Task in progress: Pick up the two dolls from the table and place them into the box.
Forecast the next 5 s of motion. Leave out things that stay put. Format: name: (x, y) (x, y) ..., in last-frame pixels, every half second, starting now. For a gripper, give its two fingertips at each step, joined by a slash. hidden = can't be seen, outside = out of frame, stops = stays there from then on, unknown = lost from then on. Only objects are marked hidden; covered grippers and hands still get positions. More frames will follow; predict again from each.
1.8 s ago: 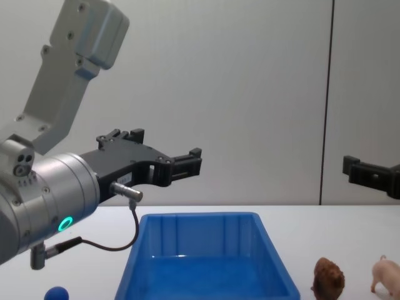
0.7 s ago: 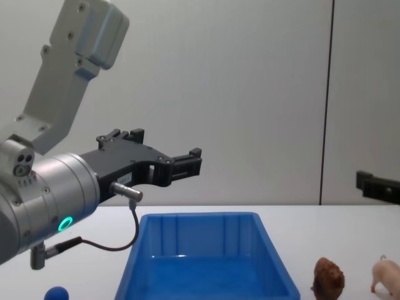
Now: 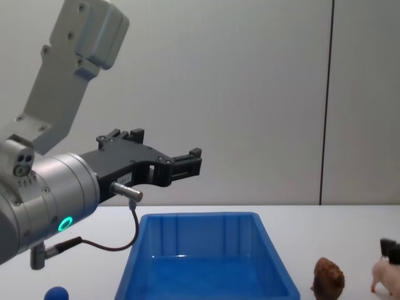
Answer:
pink pig figurine: (391, 279) (391, 279) (391, 279) (386, 255) (337, 213) (276, 168) (194, 255) (177, 279) stops
right gripper: (386, 248)/(399, 238) (378, 282)/(399, 270) (384, 296)/(399, 286) (384, 271)/(399, 262) (334, 227)/(355, 219) (272, 179)/(299, 174) (225, 183)/(262, 173) (231, 188)/(277, 177) (259, 212)/(308, 200) (290, 242)/(340, 230) (305, 269)/(352, 257)

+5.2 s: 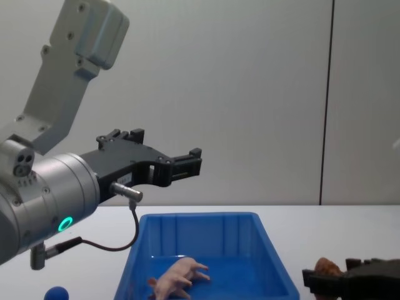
brown lion figurine: (327, 281) (329, 279) (319, 235) (279, 225) (224, 280) (197, 298) stops
left gripper: (139, 136)/(196, 159) (139, 136)/(196, 159) (139, 136)/(196, 159) (139, 136)/(196, 159) (139, 136)/(196, 159) (139, 136)/(196, 159) (136, 138)/(193, 161) (110, 156)/(169, 179) (60, 206)/(124, 227) (33, 261)/(99, 277) (35, 291)/(96, 299)
right gripper: (307, 279)/(351, 267) (317, 283)/(346, 276) (307, 239)/(336, 232) (269, 193)/(300, 187) (230, 189)/(268, 181) (238, 196)/(284, 186) (270, 195)/(316, 186) (289, 195)/(334, 186) (294, 195)/(340, 186) stops

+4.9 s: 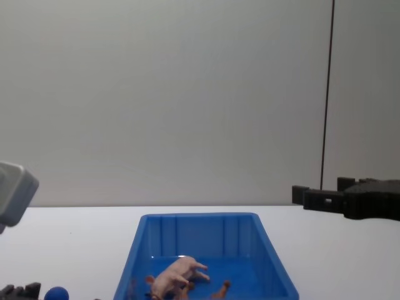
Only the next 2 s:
blue rounded toy: (56, 299) (59, 292) (62, 284) (126, 223) (175, 249)
left gripper: (34, 292)/(98, 299) (42, 287)/(89, 295) (50, 281)/(79, 290) (114, 217)/(146, 228) (162, 174)/(209, 193)

